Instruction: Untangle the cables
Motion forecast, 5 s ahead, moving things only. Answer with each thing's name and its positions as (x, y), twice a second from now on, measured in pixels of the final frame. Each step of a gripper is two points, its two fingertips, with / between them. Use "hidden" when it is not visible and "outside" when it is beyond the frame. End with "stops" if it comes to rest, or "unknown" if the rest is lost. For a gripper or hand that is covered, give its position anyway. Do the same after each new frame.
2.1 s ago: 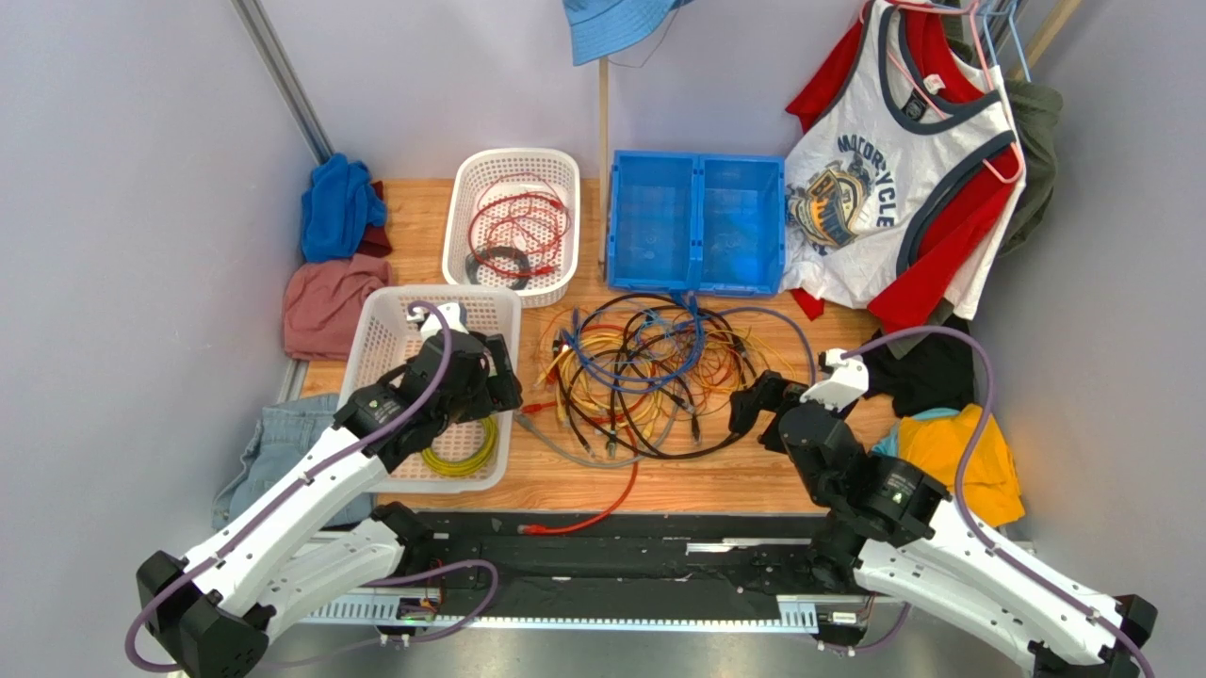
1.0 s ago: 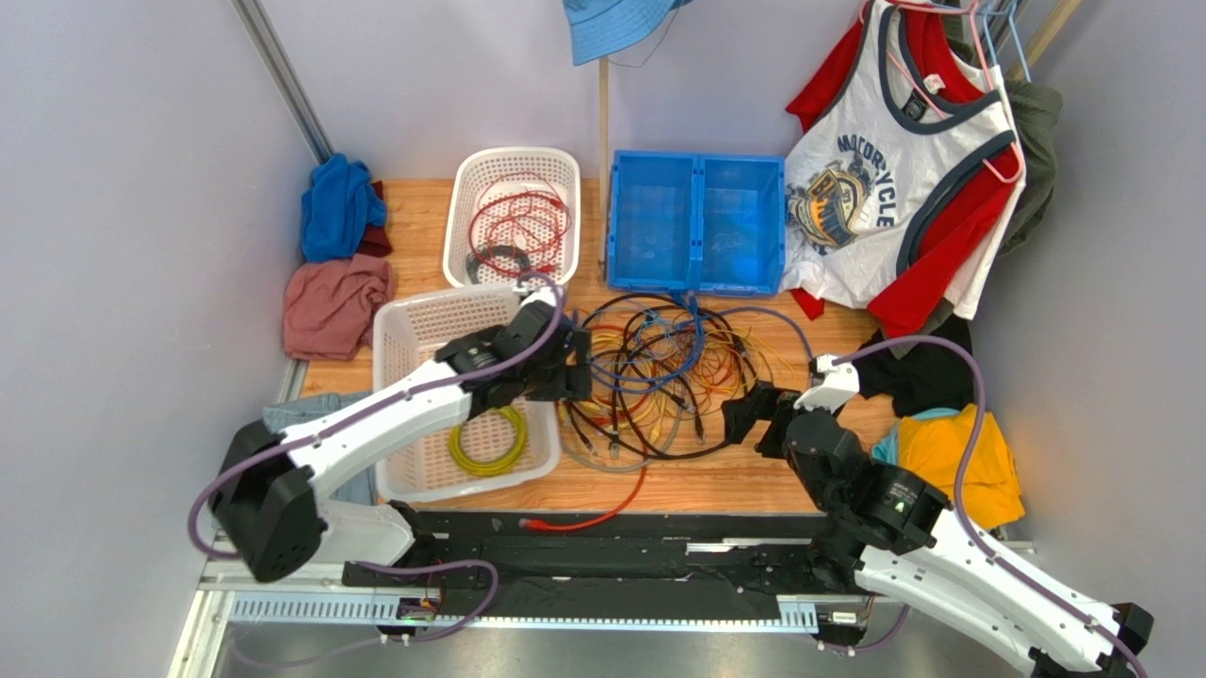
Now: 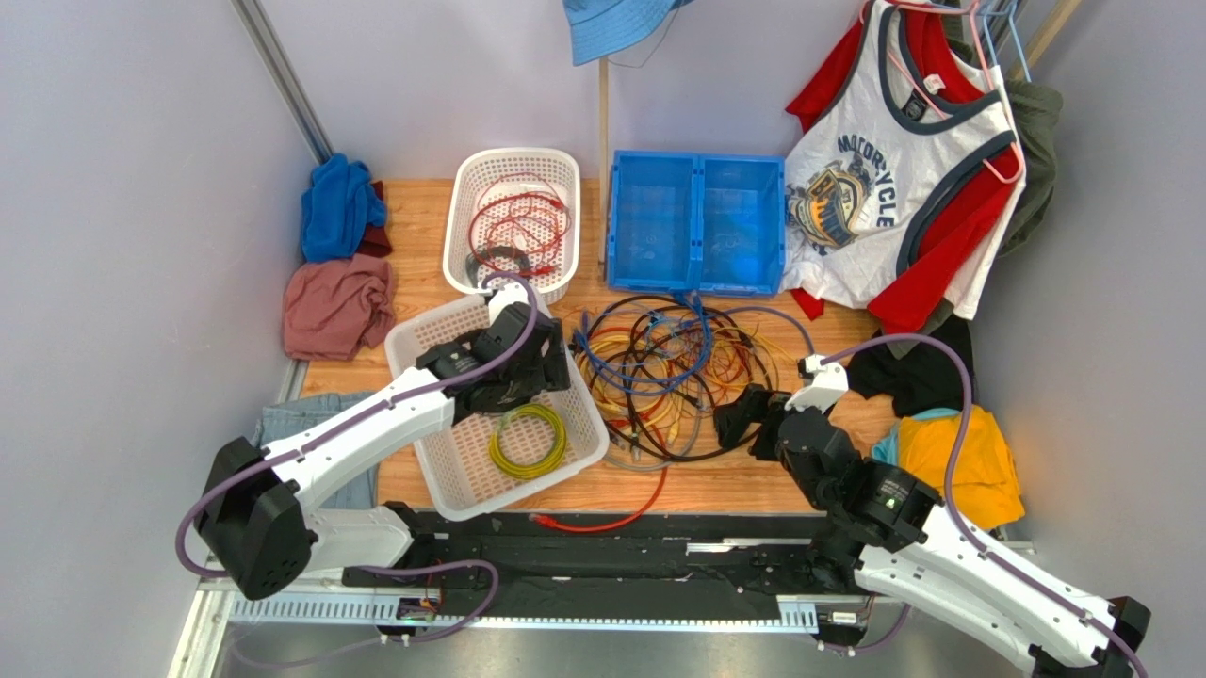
rectangular white basket: (496, 401) (496, 401) (479, 405) (437, 390) (423, 397) stops
yellow-green wire coil: (528, 441) (528, 441) (511, 446) (454, 441) (432, 452) stops
small black cable coil: (501, 379) (501, 379) (485, 382) (459, 368) (445, 375) stops
thin dark blue wire: (671, 354) (671, 354) (671, 354) (671, 354) (671, 354) (671, 354) (671, 354) (671, 354) (664, 331) (645, 266) (644, 243)
robot's left gripper: (512, 379)/(561, 373) (532, 374)/(578, 362) (529, 381)/(567, 371) (516, 380)/(523, 380) (474, 393)/(512, 393) (556, 335)/(586, 339) (616, 351)/(665, 368) (625, 372)/(669, 392) (645, 376)/(645, 376) (639, 263)/(639, 263) (653, 262)/(653, 262)
robot's right gripper: (718, 409)/(768, 414) (718, 409)/(768, 414) (718, 409)/(769, 414) (718, 411)/(767, 416) (719, 413)/(767, 418) (716, 415)/(765, 419) (723, 412)/(772, 417) (720, 414)/(770, 418) (721, 413)/(770, 418) (736, 389)/(782, 397) (747, 376)/(789, 380)

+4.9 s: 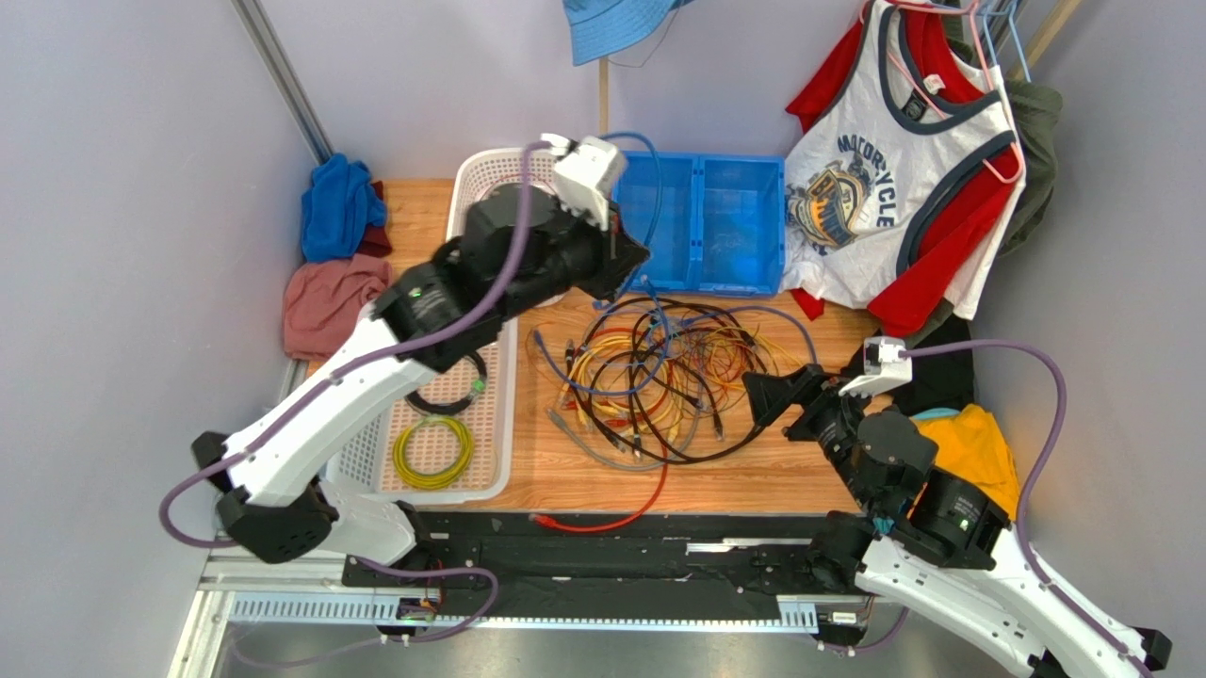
thin dark blue wire: (641, 234) (659, 291) (645, 270) (641, 264) (650, 295) (651, 331) (653, 350) (654, 346) (670, 308) (706, 349) (721, 339)
robot's left gripper: (647, 251)/(647, 251) (689, 266)/(689, 266) (676, 216)/(676, 216) (675, 214)/(675, 214) (664, 246)/(664, 246) (640, 369)/(640, 369) (652, 386)/(652, 386) (647, 395)/(647, 395) (545, 356)/(586, 374) (510, 370)/(549, 382) (514, 384)/(552, 395)
robot's right gripper: (746, 374)/(788, 378) (765, 390)/(804, 396) (755, 394)/(794, 399) (748, 393)/(788, 398) (748, 391)/(789, 396) (716, 364)/(758, 365) (655, 364)/(693, 361) (649, 353)/(661, 353) (674, 327)/(674, 327) (715, 371)/(715, 371) (724, 350)/(724, 350)

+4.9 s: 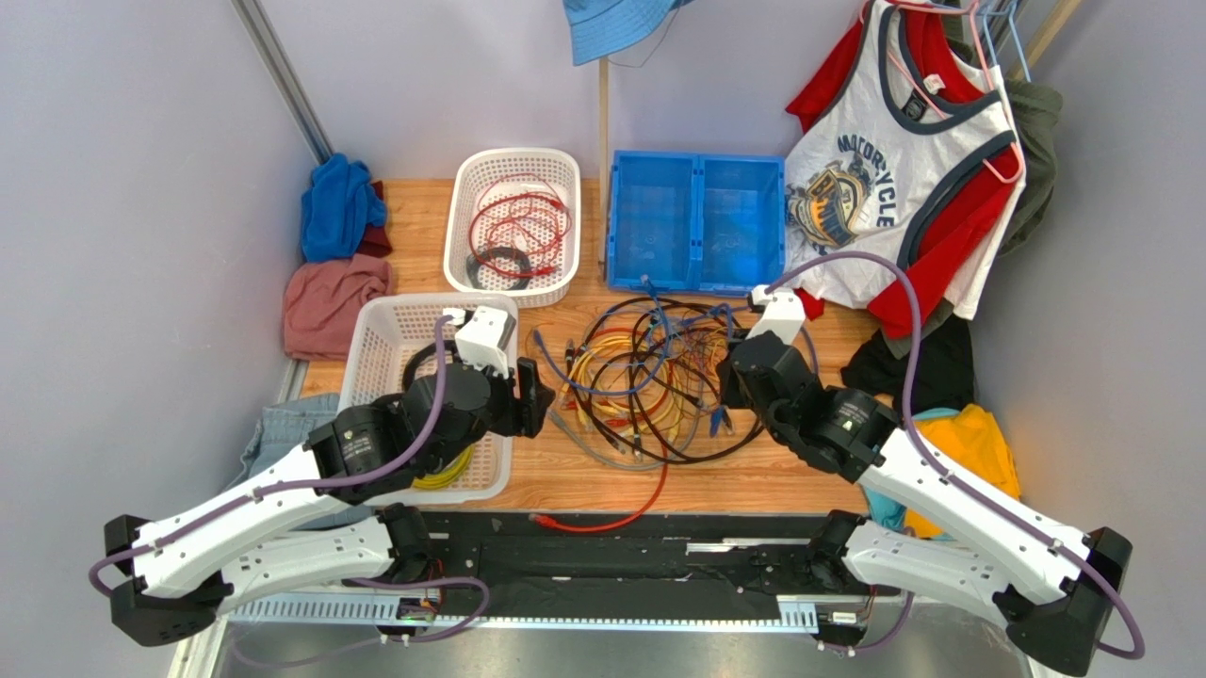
thin dark blue wire: (716, 358) (746, 246) (739, 234) (743, 243) (737, 230) (733, 209) (735, 220) stops
robot's left gripper: (515, 381)/(553, 391) (511, 384)/(548, 394) (513, 390)/(550, 400) (516, 392)/(553, 402) (515, 390)/(553, 400) (517, 391)/(554, 401) (526, 394)/(563, 405) (525, 392)/(562, 403) (536, 387)/(572, 397) (551, 404)/(584, 411) (556, 424)/(585, 430)
robot's right gripper: (723, 365)/(724, 365) (745, 204)/(745, 204) (732, 193)/(733, 193) (741, 193)/(741, 194) (732, 162)/(732, 162) (731, 148)/(731, 148) (715, 187)/(727, 191) (714, 185)/(752, 200) (656, 297)/(687, 301) (672, 372)/(705, 371) (636, 342)/(667, 342)

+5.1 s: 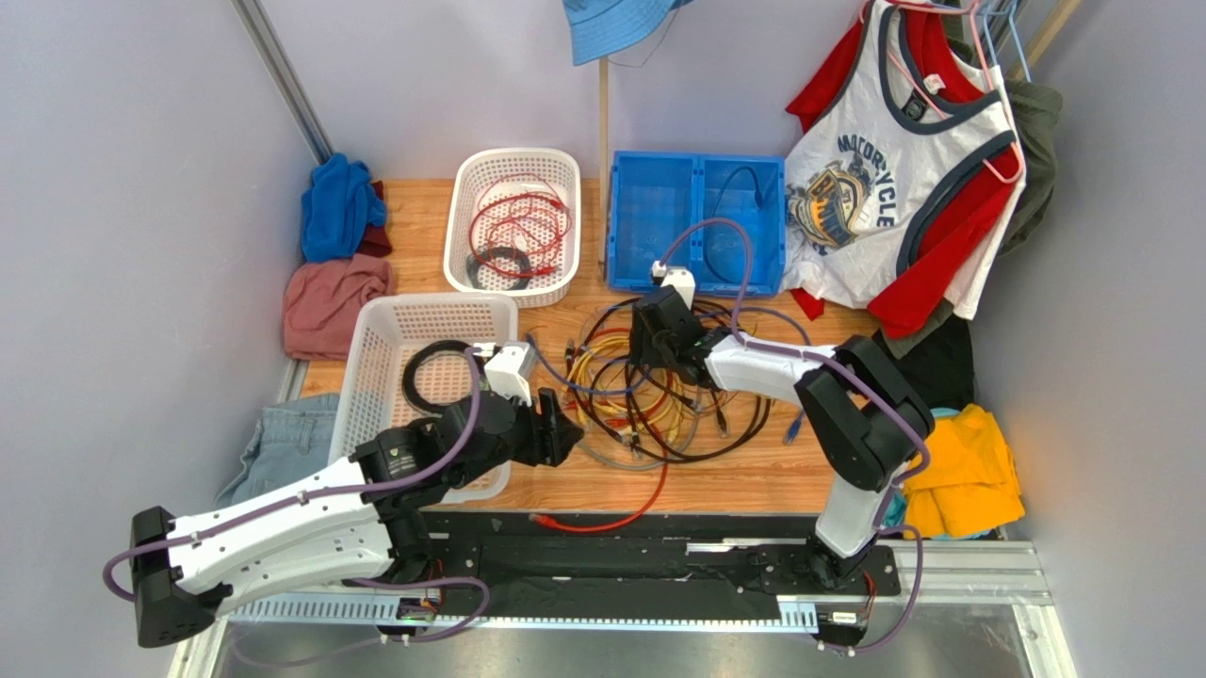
thin light blue wire: (650, 367) (641, 380) (637, 384) (637, 384) (637, 384) (637, 384) (637, 384) (631, 381) (613, 330) (619, 258) (656, 235)
blue network cable: (673, 352) (675, 384) (663, 405) stops
long black cable: (667, 380) (671, 392) (665, 405) stops
yellow network cable: (633, 386) (637, 410) (631, 424) stops
grey network cable: (629, 414) (637, 426) (637, 441) stops
robot's left gripper: (553, 424)/(582, 430) (548, 424)/(576, 430) (545, 420)/(575, 426) (564, 418)/(594, 424) (594, 416)/(617, 414) (604, 427)/(627, 421) (596, 416)/(618, 407) (602, 404)/(602, 404) (596, 299)/(596, 299) (598, 213)/(598, 213) (665, 197)/(665, 197)
robot's right gripper: (637, 345)/(664, 345) (642, 384)/(642, 384) (651, 386)/(653, 386) (659, 377)/(685, 372) (671, 382)/(696, 376) (674, 386)/(699, 381) (677, 387)/(702, 382) (677, 388)/(702, 382) (679, 385)/(704, 379) (692, 360)/(724, 350) (778, 359)/(802, 359)

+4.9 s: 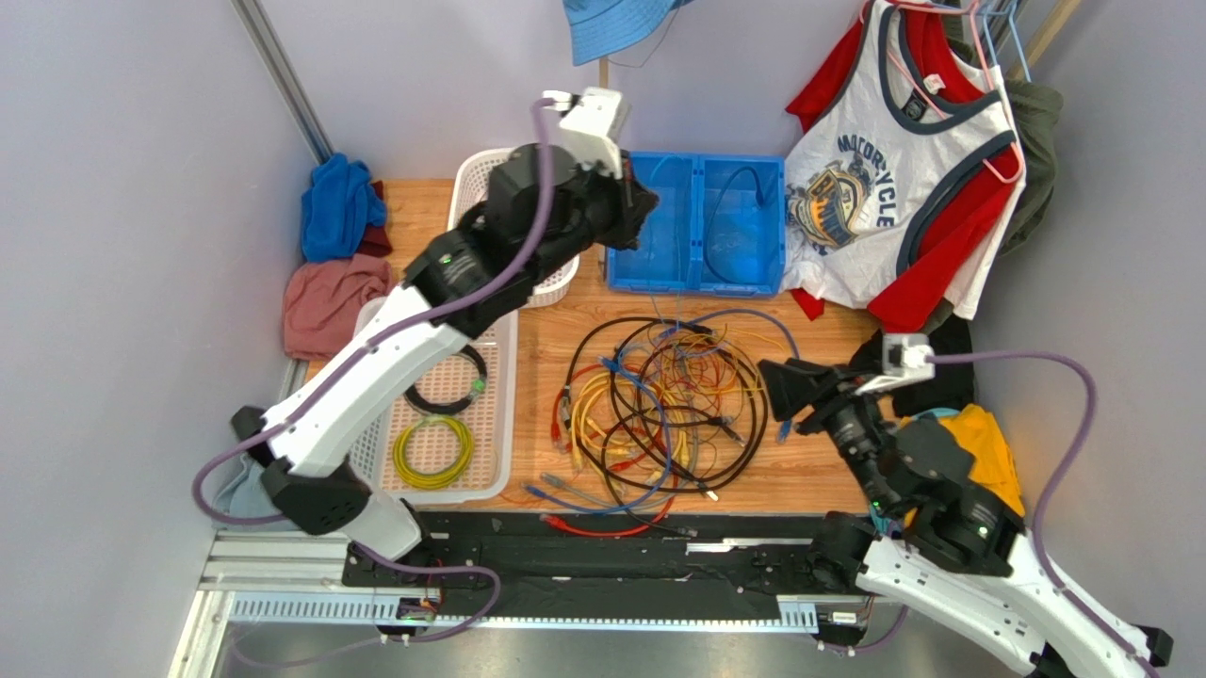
thin light blue wire: (652, 241) (689, 180) (731, 168) (743, 166) (720, 149) (694, 128) (667, 150) (660, 203) (658, 233) stops
robot's left gripper: (655, 197)/(655, 197) (673, 149)/(673, 149) (720, 122)/(720, 122) (738, 133)/(738, 133) (706, 115)/(706, 115) (669, 76)/(669, 76) (636, 74)/(636, 74) (648, 104)/(648, 104) (646, 177)/(646, 177) (643, 190)/(646, 191) (628, 178)/(660, 187)
robot's right gripper: (761, 361)/(787, 360) (800, 365)/(814, 365) (800, 367)/(814, 368) (803, 366)/(818, 367) stops

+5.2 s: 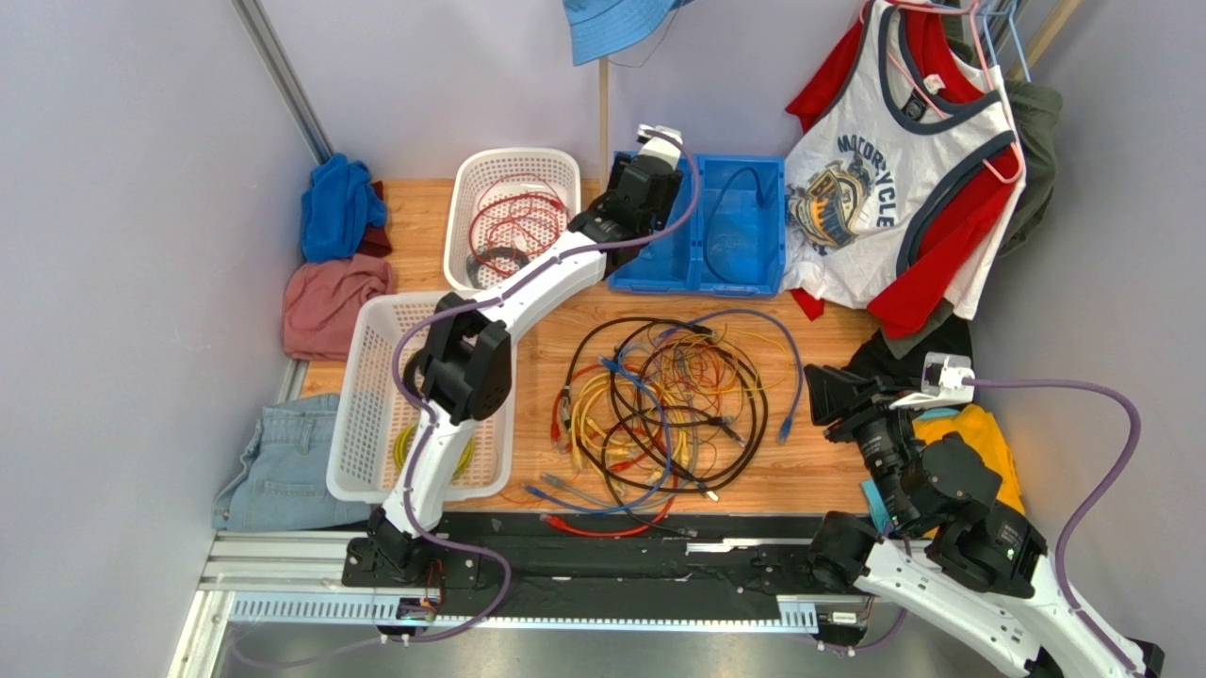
thin red and yellow wire tangle: (697, 379) (697, 379) (697, 379) (697, 379) (696, 379) (689, 377) (675, 330) (682, 356) (675, 387) (681, 384) (695, 379)
robot's left gripper: (624, 191)/(655, 200) (668, 336)/(719, 359) (610, 427)/(659, 444) (558, 444)/(607, 448) (550, 428)/(596, 431) (539, 419)/(587, 424) (515, 385)/(565, 390) (501, 360)/(550, 369) (564, 380)/(614, 400) (570, 375)/(618, 395) (556, 390)/(597, 412)
robot's right gripper: (810, 366)/(824, 367) (768, 378)/(794, 379) (725, 400)/(768, 400) (682, 385)/(726, 386) (673, 371)/(710, 372) (694, 375)/(694, 375) (680, 284)/(680, 284) (679, 372)/(679, 372) (676, 388)/(676, 388) (685, 387)/(685, 387) (707, 375)/(707, 375)

